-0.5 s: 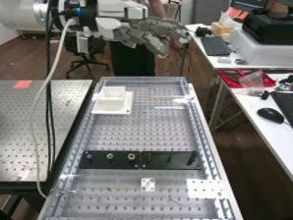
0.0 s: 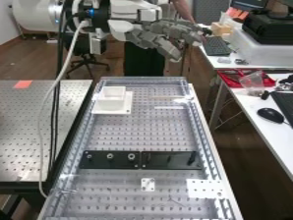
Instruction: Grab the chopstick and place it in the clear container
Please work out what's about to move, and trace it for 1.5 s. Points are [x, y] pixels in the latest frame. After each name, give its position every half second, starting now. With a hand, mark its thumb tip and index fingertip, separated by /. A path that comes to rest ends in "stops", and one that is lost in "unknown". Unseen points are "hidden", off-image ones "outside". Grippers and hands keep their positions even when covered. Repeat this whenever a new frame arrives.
gray robot hand: [177, 59]/[199, 43] [206, 61]/[231, 47] [210, 64]/[234, 49] [212, 66]/[236, 50]

